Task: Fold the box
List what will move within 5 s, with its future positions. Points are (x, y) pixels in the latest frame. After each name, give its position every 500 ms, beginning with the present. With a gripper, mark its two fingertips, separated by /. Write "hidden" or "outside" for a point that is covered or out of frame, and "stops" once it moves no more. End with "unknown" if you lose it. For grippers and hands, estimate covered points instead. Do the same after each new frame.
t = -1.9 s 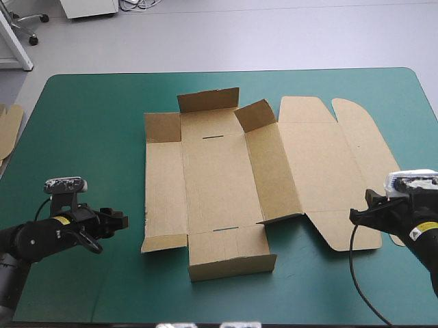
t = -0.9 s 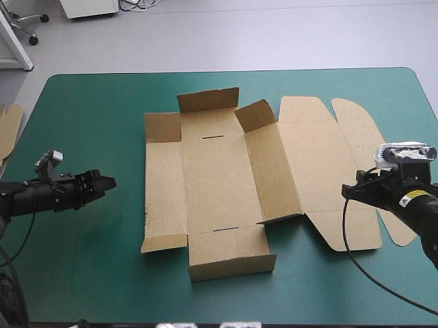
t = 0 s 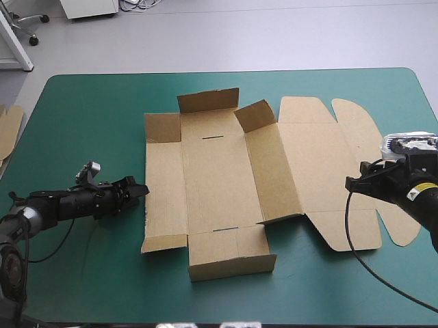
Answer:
brown cardboard box: (271, 179) (272, 178) (276, 179) (277, 183) (255, 189) (233, 196) (217, 202) (219, 205) (218, 208) stops
left gripper: (149, 190)/(140, 201) (168, 185)/(160, 194) (175, 171)/(169, 177) (177, 167)/(175, 169) (185, 143)/(184, 143) (193, 118)/(193, 117) (202, 105)/(202, 102) (211, 121)/(210, 117) (214, 129)/(213, 125) (214, 133)/(213, 130) (216, 129)/(215, 127)
right gripper: (361, 166)/(364, 163) (361, 166)/(364, 163) (360, 168)/(363, 165) (360, 168)/(363, 164) (360, 166)/(363, 163) (360, 165)/(363, 162) (361, 162)/(364, 158) (362, 160)/(366, 156) (360, 151)/(364, 148) (364, 106)/(367, 101) (350, 76)/(353, 71)

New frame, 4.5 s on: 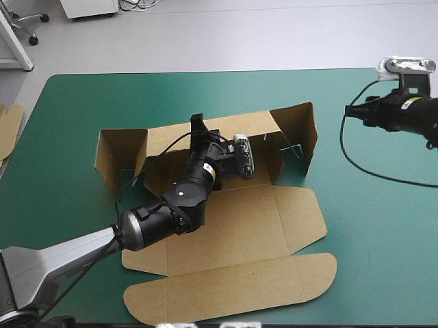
right gripper: (364, 104)/(367, 99) (349, 74)/(352, 70) (327, 88)/(329, 84) (304, 102)/(306, 98) (296, 117)/(297, 113) (292, 139)/(292, 136) (291, 147)/(292, 143) (290, 155)/(292, 151) (293, 151)/(294, 147) (300, 132)/(301, 128) (307, 112)/(308, 109)

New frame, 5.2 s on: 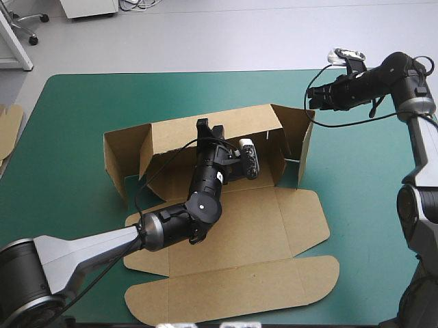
brown cardboard box: (220, 210) (219, 210) (218, 210) (217, 210) (217, 210) (218, 210) (220, 210) (220, 210) (221, 210) (225, 211) (230, 217)
left gripper: (218, 128)/(218, 126) (218, 128)/(218, 126) (218, 128)/(218, 126) (218, 128)/(218, 126) (219, 129)/(218, 126) (219, 129)/(218, 126) (220, 129)/(219, 126) (220, 129)/(220, 126) (222, 127)/(221, 125) (222, 127)/(221, 124) (229, 132)/(230, 126)
right gripper: (309, 105)/(311, 102) (300, 113)/(301, 110) (291, 122)/(292, 118) (290, 142)/(291, 139) (285, 153)/(286, 149) (275, 152)/(276, 148) (266, 150)/(267, 147) (260, 146)/(261, 143) (265, 139)/(275, 131) (270, 136)/(278, 129) (269, 135)/(276, 130)

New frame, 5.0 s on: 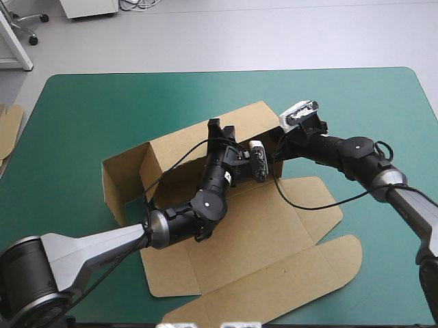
brown cardboard box: (229, 217) (233, 215) (232, 211) (231, 211) (243, 214) (255, 216) (267, 219) (261, 217) (258, 214) stops
left gripper: (229, 131)/(230, 126) (229, 144)/(231, 123) (211, 117)/(209, 90) (91, 72)/(86, 48) (85, 102)/(83, 89) (79, 131)/(80, 129) (74, 159)/(77, 167) (75, 159)/(77, 167) (74, 159)/(76, 167) (67, 154)/(70, 162) (67, 154)/(70, 162)
right gripper: (269, 135)/(276, 130) (274, 134)/(280, 129) (281, 133)/(286, 129) (284, 132)/(289, 128) (291, 128)/(297, 124) (298, 125)/(304, 121) (305, 122)/(311, 118) (296, 124)/(303, 121) (293, 130)/(305, 129) (310, 130)/(322, 132) (301, 142)/(313, 142)

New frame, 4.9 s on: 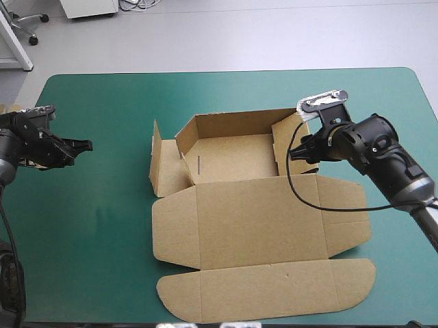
brown cardboard box: (258, 214) (258, 214) (259, 215) (261, 217) (257, 196) (250, 164) (245, 167) (244, 170) (248, 171) (251, 171) (251, 174)
left gripper: (67, 154)/(70, 162) (67, 154)/(70, 162) (67, 155)/(70, 162) (67, 155)/(70, 163) (68, 154)/(71, 162) (72, 142)/(74, 147) (109, 145)/(110, 149) (136, 135)/(137, 140) (156, 117)/(156, 121) (171, 112)/(170, 117) (175, 112)/(172, 118)
right gripper: (302, 142)/(314, 142) (295, 144)/(310, 142) (295, 149)/(308, 146) (296, 148)/(303, 146) (301, 123)/(307, 122) (317, 96)/(322, 94) (312, 95)/(317, 93) (308, 97)/(313, 95) (306, 100)/(311, 98) (305, 100)/(310, 98) (303, 103)/(308, 101)

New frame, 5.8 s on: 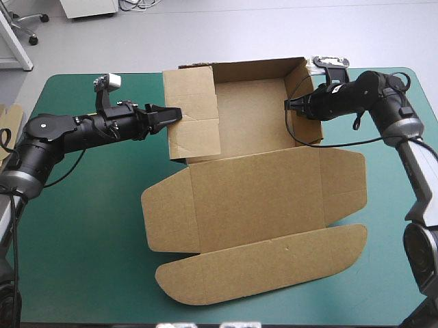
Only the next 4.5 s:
brown cardboard box: (251, 178) (247, 173) (242, 169) (236, 165) (227, 161) (224, 159) (229, 161) (236, 165) (239, 170) (235, 176)
left gripper: (181, 113)/(176, 120) (169, 106)/(165, 115) (157, 100)/(154, 109) (135, 103)/(134, 111) (100, 120)/(98, 126) (113, 121)/(112, 126) (142, 102)/(142, 108) (162, 98)/(160, 104) (176, 105)/(172, 112) (180, 115)/(175, 121)
right gripper: (300, 107)/(305, 105) (297, 104)/(302, 102) (295, 100)/(300, 98) (292, 98)/(296, 96) (287, 96)/(292, 94) (284, 95)/(289, 93) (286, 97)/(290, 95) (288, 100)/(293, 98) (288, 103)/(292, 101) (282, 108)/(287, 106)

